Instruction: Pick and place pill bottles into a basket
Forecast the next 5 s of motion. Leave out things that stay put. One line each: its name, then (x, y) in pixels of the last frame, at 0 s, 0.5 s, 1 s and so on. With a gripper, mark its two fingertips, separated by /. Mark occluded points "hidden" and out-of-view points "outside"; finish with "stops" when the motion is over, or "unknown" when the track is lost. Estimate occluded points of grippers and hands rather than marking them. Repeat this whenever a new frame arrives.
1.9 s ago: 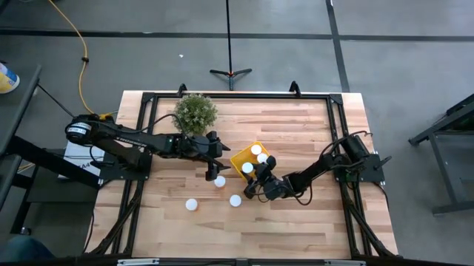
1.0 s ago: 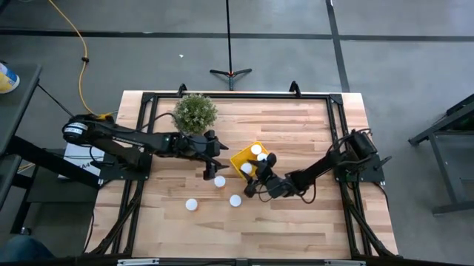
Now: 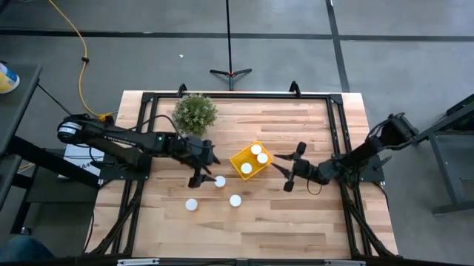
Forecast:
white-capped pill bottle: (220, 182) (220, 182) (220, 182) (220, 182) (220, 182) (220, 182) (220, 182) (223, 181) (230, 171) (235, 163) (238, 161)
robot's left gripper: (220, 163)/(216, 181) (221, 170)/(217, 189) (222, 173)/(219, 191) (223, 173)/(220, 191) (223, 174)/(221, 192) (223, 175)/(221, 192) (222, 178)/(220, 189) (226, 176)/(224, 187) (232, 165)/(230, 176) (238, 156)/(235, 167) (242, 155)/(240, 166)
robot's right gripper: (271, 163)/(274, 156) (270, 152)/(273, 145) (270, 149)/(273, 143) (269, 151)/(272, 145) stops

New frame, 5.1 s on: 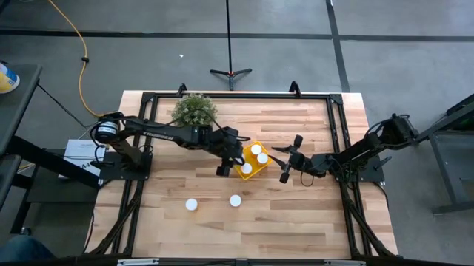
robot's left gripper: (242, 154)/(239, 165) (243, 155)/(240, 166) (242, 153)/(240, 164) (242, 150)/(240, 161) (244, 152)/(242, 163) (244, 152)/(242, 162) (242, 157)/(240, 167) (242, 157)/(239, 168) (241, 152)/(238, 168) (224, 160)/(221, 175) (202, 191)/(199, 208)

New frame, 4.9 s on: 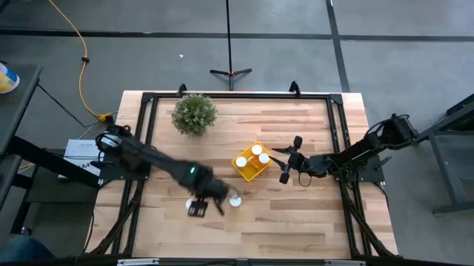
robot's left gripper: (207, 186)/(205, 202) (197, 194)/(197, 216) (191, 193)/(192, 212) (191, 194)/(192, 212) (192, 195)/(192, 213) (193, 195)/(192, 213) (193, 198)/(192, 210) (198, 187)/(197, 199) (221, 169)/(218, 181) (243, 163)/(239, 175) (248, 165)/(243, 177)

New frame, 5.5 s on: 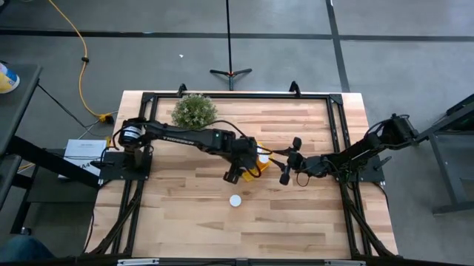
robot's left gripper: (249, 161)/(244, 172) (248, 164)/(243, 175) (242, 161)/(237, 175) (222, 168)/(220, 180) (225, 181)/(222, 192) (220, 189)/(216, 199) (214, 189)/(210, 200) stops
robot's right gripper: (269, 158)/(271, 152) (269, 158)/(271, 152) (269, 158)/(271, 152) (267, 160)/(269, 154) (254, 173)/(254, 164) (256, 195)/(252, 181) (239, 206)/(237, 192) (235, 208)/(233, 195) stops

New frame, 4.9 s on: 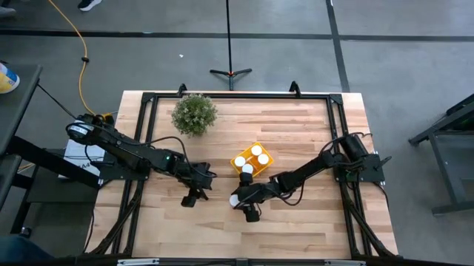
white-capped pill bottle: (235, 200) (234, 198) (237, 183) (243, 160) (247, 154) (248, 155) (247, 155) (247, 155) (249, 155) (251, 154) (255, 153)
robot's right gripper: (233, 207)/(231, 195) (232, 205)/(231, 196) (229, 192)/(229, 182) (240, 162)/(242, 152) (244, 157)/(247, 148) (243, 158)/(246, 149) (243, 158)/(246, 149) (244, 159)/(247, 151) (246, 159)/(248, 152) (246, 158)/(249, 151) (252, 161)/(254, 153)

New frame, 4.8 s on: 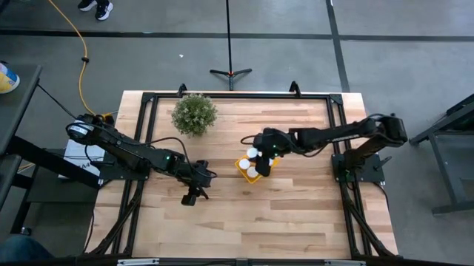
robot's left gripper: (209, 186)/(206, 196) (209, 186)/(206, 196) (210, 186)/(206, 196) (210, 186)/(206, 196) (209, 186)/(206, 196) (209, 186)/(206, 196) (220, 184)/(217, 194) (227, 185)/(223, 196) stops
robot's right gripper: (248, 158)/(250, 151) (254, 161)/(256, 155) (255, 164)/(257, 158) stops

